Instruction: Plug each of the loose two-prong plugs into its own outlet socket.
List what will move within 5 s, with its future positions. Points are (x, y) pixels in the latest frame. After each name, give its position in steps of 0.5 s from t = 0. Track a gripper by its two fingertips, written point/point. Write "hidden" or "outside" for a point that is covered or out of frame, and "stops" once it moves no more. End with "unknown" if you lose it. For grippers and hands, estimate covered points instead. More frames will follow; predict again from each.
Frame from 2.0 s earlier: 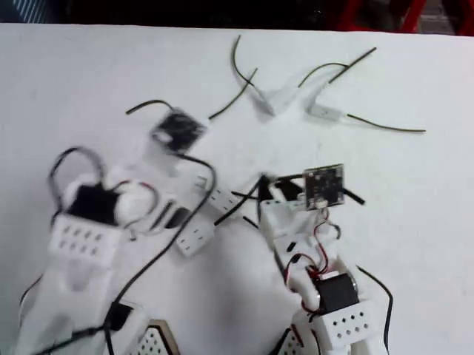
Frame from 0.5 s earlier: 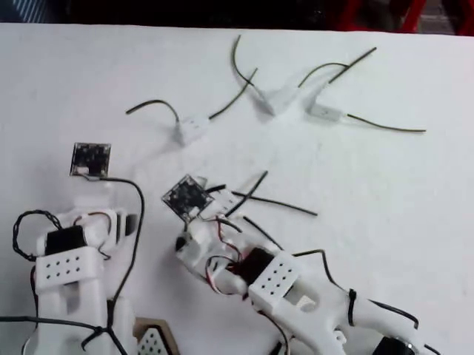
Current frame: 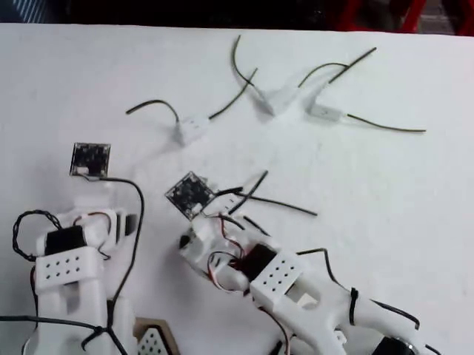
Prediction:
white outlet socket with black wire: (196, 238) (197, 237) (197, 237) (198, 237) (199, 237) (200, 237) hidden (238, 150) (258, 138) (259, 135) (260, 134)
white two-prong plug with black wire: (188, 236) hidden hidden hidden hidden hidden hidden (228, 150) (249, 139) stops
right gripper: (181, 245)/(193, 234) (184, 247)/(196, 236) (185, 248)/(196, 236) (186, 248)/(197, 236) (187, 248)/(198, 236) (190, 243)/(201, 232) (194, 231)/(205, 220) (223, 154)/(236, 147) (249, 147)/(260, 139) (248, 150)/(261, 142) (253, 173)/(268, 165)

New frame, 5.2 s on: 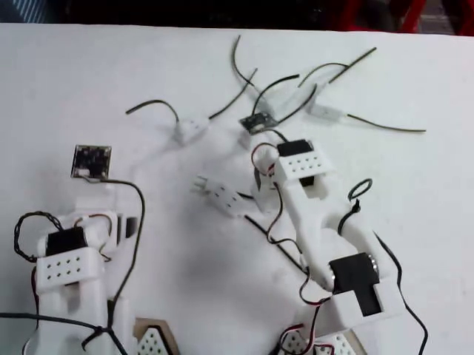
white two-prong plug with black wire: (213, 188) (213, 186) (213, 184) (239, 183) (243, 183) (243, 183) (244, 183) (256, 187) (289, 214) (298, 226) (291, 228)
right gripper: (256, 182)/(271, 174) (257, 187)/(275, 179) (258, 193)/(278, 185) (281, 188)/(298, 177) (306, 209)/(323, 200) (289, 219)/(307, 209) (286, 222)/(302, 212) (289, 217)/(300, 209) (295, 217)/(306, 209) (292, 220)/(305, 213) (284, 225)/(298, 218)

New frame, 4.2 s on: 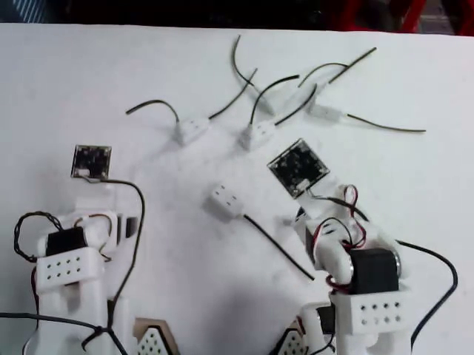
white two-prong plug with black wire: (302, 225) (295, 227) (288, 229) (281, 231) (281, 203) (280, 151) (271, 120) (261, 96) (255, 84) (267, 120) (294, 171)
right gripper: (297, 217)/(309, 209) (289, 222)/(302, 215) (281, 227)/(296, 220) (273, 232)/(289, 226) (273, 203)/(290, 198) (272, 148)/(289, 148) (262, 115)/(279, 118) (248, 90)/(269, 89) (239, 77)/(262, 73) (253, 113)/(273, 108) (282, 166)/(300, 160)

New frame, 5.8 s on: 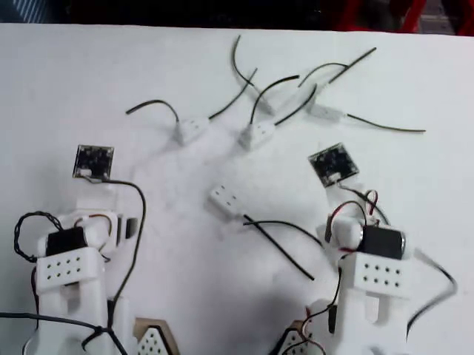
white two-prong plug with black wire: (335, 253) (337, 254) (336, 255) (323, 244) (304, 226) (289, 211) (289, 212) (288, 213) (285, 213) (283, 213) (282, 216)
right gripper: (328, 251)/(343, 244) (329, 253)/(344, 248) (329, 257)/(344, 253) (316, 247)/(332, 242) (296, 226)/(312, 220) (279, 210)/(296, 203) (279, 211)/(296, 205) (279, 213)/(296, 207) (275, 214)/(292, 207) (273, 216)/(290, 209) (273, 221)/(290, 213)

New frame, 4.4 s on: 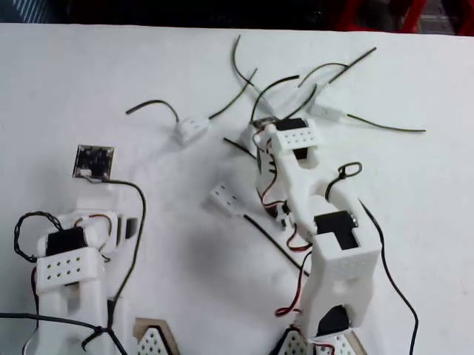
white two-prong plug with black wire: (283, 212) (282, 215) (279, 206) (253, 193) (218, 198) (220, 198) (230, 194) (240, 189) (283, 171) (335, 149) (345, 147)
left gripper: (129, 229)/(113, 226) (129, 229)/(113, 226) (129, 228)/(113, 226) (129, 227)/(113, 225) (140, 213)/(123, 210) (161, 191)/(141, 188) (179, 187)/(151, 180) (197, 183)/(160, 172) (208, 191)/(179, 175) (218, 203)/(200, 181) (220, 211)/(216, 184)
right gripper: (273, 215)/(290, 208) (273, 220)/(290, 212) (270, 210)/(287, 203) (245, 198)/(259, 189) (210, 206)/(224, 196) (211, 202)/(227, 196) (221, 194)/(236, 189) (231, 186)/(245, 183) (275, 165)/(289, 168) (328, 141)/(341, 151) (338, 139)/(350, 151)

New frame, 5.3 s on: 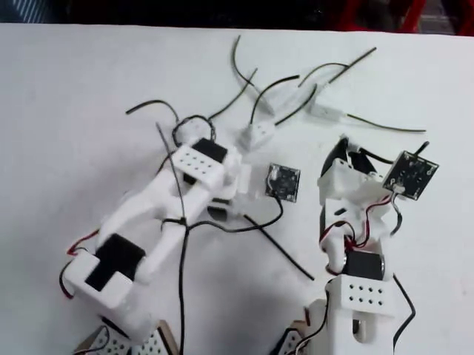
white two-prong plug with black wire: (350, 146) (350, 146) (350, 146) (350, 146) (349, 146) (330, 151) (264, 176) (224, 187) (219, 193) (214, 198) (213, 203)
left gripper: (221, 215)/(226, 186) (226, 204)/(227, 187) (229, 189)/(222, 175) (230, 208)/(214, 182) (227, 219)/(205, 187) (199, 204)/(182, 186) (145, 210)/(130, 206) (135, 211)/(121, 209) stops
right gripper: (344, 138)/(355, 151) (344, 138)/(355, 151) (344, 138)/(355, 151) (344, 138)/(355, 151) (343, 137)/(354, 151) (323, 143)/(335, 155) (257, 172)/(270, 174) (216, 192)/(228, 184) (211, 199)/(223, 190) (206, 205)/(219, 196) (205, 210)/(218, 201)

